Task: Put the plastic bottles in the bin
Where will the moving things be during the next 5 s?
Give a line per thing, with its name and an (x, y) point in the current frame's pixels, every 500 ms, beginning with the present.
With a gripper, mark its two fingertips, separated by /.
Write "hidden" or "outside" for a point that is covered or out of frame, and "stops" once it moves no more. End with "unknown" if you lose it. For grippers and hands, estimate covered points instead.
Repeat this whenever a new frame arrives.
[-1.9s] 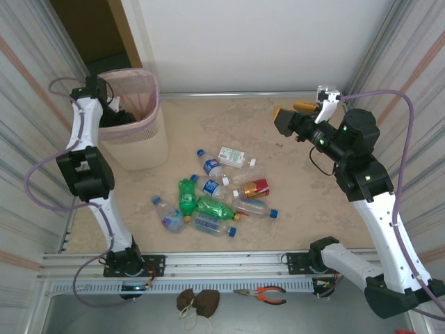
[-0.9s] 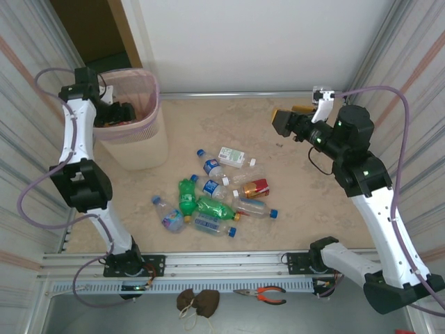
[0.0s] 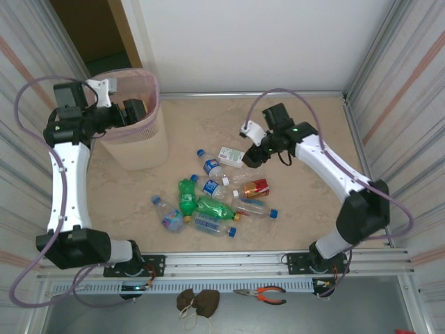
clear bottle with white label: (236, 158) (236, 158) (237, 158) (240, 157) (246, 155) (241, 151) (232, 146) (223, 158) (220, 161) (220, 162) (208, 147)
robot's left gripper: (129, 110)/(145, 107) (137, 115)/(151, 113) (140, 114)/(153, 112) (141, 112)/(154, 111) (143, 112)/(156, 110) (149, 112)/(161, 111) (170, 111)/(182, 116) (201, 139)/(211, 149) (210, 153)/(219, 164) (217, 159)/(222, 166) (210, 150)/(215, 156)
robot's right gripper: (245, 158)/(254, 145) (231, 158)/(236, 143) (228, 164)/(233, 150) (236, 164)/(241, 152) (250, 166)/(255, 154) (251, 158)/(255, 146) (244, 151)/(244, 134) (235, 158)/(231, 142) (233, 157)/(227, 143) (233, 157)/(227, 143) (238, 161)/(230, 140)

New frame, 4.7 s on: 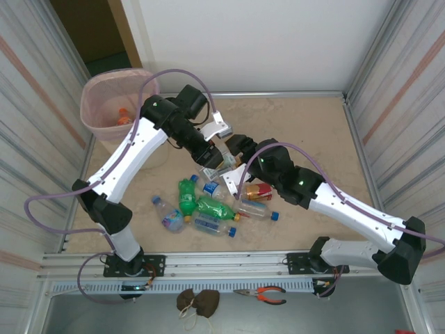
clear bottle with white label: (220, 162) (198, 134) (138, 96) (126, 106) (114, 115) hidden hidden (114, 123) hidden (114, 123) (114, 123)
robot's left gripper: (217, 159)/(221, 165) (193, 135)/(199, 140) (133, 103)/(142, 104) (105, 96)/(115, 96) (105, 118)/(115, 118) (111, 133)/(122, 132) (113, 131)/(131, 129) (116, 118)/(133, 115) (130, 113)/(147, 112) (144, 170)/(159, 165) (146, 203)/(157, 194)
robot's right gripper: (234, 159)/(227, 142) (239, 165)/(236, 140) (244, 164)/(253, 136) (241, 169)/(250, 140) (241, 173)/(249, 144) (239, 174)/(247, 146) (240, 174)/(248, 145) (242, 168)/(258, 142) (245, 161)/(266, 147) (246, 161)/(266, 151) (243, 164)/(262, 154)

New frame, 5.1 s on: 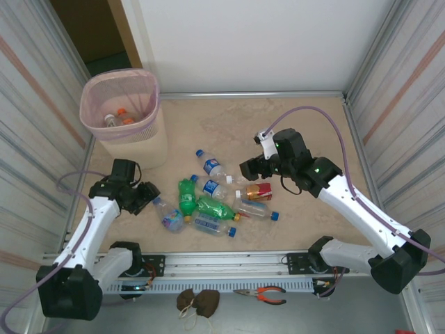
clear bottle with colourful label: (168, 214) (168, 214) (167, 212) (163, 205) (152, 183) (133, 132) (132, 120) (136, 118) (139, 117) stops
robot's left gripper: (146, 204)/(157, 195) (153, 205)/(161, 196) (155, 203)/(161, 196) (152, 194)/(157, 189) (137, 158)/(143, 154) (118, 102)/(126, 100) (106, 61)/(115, 60) (121, 70)/(129, 70) (137, 109)/(144, 109) (135, 107)/(143, 106) (126, 96)/(140, 94)
robot's right gripper: (243, 165)/(262, 154) (243, 164)/(262, 154) (243, 164)/(262, 154) (243, 164)/(262, 154) (244, 160)/(264, 150) (244, 156)/(264, 146) stops

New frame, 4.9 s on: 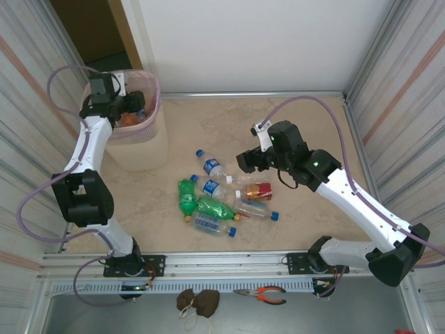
green bottle with yellow cap: (187, 199) (187, 199) (187, 199) (187, 199) (187, 199) (187, 199) (185, 199) (182, 183) (173, 155) (148, 113) (121, 88)
robot's left gripper: (127, 100)/(141, 98) (123, 81)/(136, 80) (157, 105)/(170, 106) (171, 161)/(185, 161) (174, 189)/(191, 187) (178, 197)/(195, 194) (179, 201)/(194, 198) (176, 194)/(190, 192) (170, 156)/(184, 155) (139, 110)/(155, 108) (105, 85)/(122, 82)
robot's right gripper: (241, 156)/(262, 145) (249, 151)/(270, 145) (252, 153)/(273, 150) (251, 155)/(271, 152) stops

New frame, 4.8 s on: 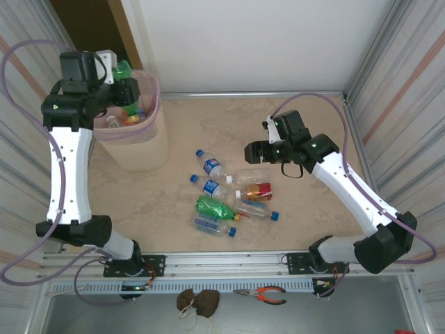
green bottle with yellow cap: (127, 90) (111, 85) (122, 104) (125, 108) (128, 112) stops
blue-label Pepsi bottle: (211, 166) (211, 166) (211, 166) (211, 166) (211, 166) (211, 166) (211, 166) (211, 166) (211, 166) (213, 162) (216, 155)
robot's left gripper: (117, 89)/(134, 87) (102, 85)/(118, 82) (115, 104)/(129, 102) (122, 121)/(136, 119) (121, 119)/(140, 117) (113, 104)/(132, 102) (110, 100)/(130, 98) (127, 120)/(146, 118) (136, 128)/(154, 127) (138, 127)/(156, 126) (145, 126)/(161, 123)
robot's right gripper: (248, 154)/(268, 152) (248, 153)/(268, 152) (250, 153)/(269, 151) (250, 153)/(270, 151) (253, 152)/(273, 150) (254, 151)/(275, 150) (251, 153)/(270, 147) (224, 154)/(239, 145) (209, 169)/(222, 161) (212, 175)/(222, 169) (216, 165)/(225, 161)

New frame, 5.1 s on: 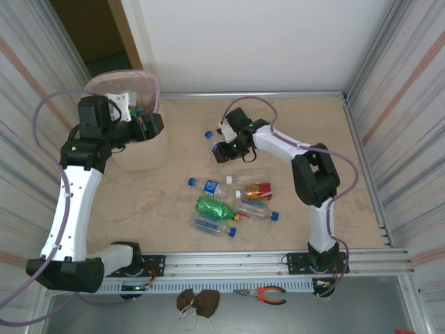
blue-label Pepsi bottle: (218, 149) (228, 127) (235, 110) (235, 111) (234, 111) (206, 96) (141, 82) (108, 103) (108, 115) stops
robot's left gripper: (148, 123)/(163, 120) (180, 111)/(195, 111) (215, 109)/(235, 112) (228, 110)/(245, 112) (231, 109)/(244, 110) (204, 96)/(219, 97) (131, 79)/(149, 80) (98, 98)/(116, 97) (103, 118)/(119, 118) (104, 122)/(123, 121) (102, 117)/(124, 115)
robot's right gripper: (218, 159)/(227, 156) (225, 138)/(233, 135) (228, 124)/(237, 119) (229, 126)/(237, 121) (228, 127)/(240, 120) (239, 132)/(254, 123) (244, 135)/(260, 126) (245, 135)/(260, 127) (245, 135)/(262, 127) (248, 134)/(264, 127) (249, 138)/(265, 130)

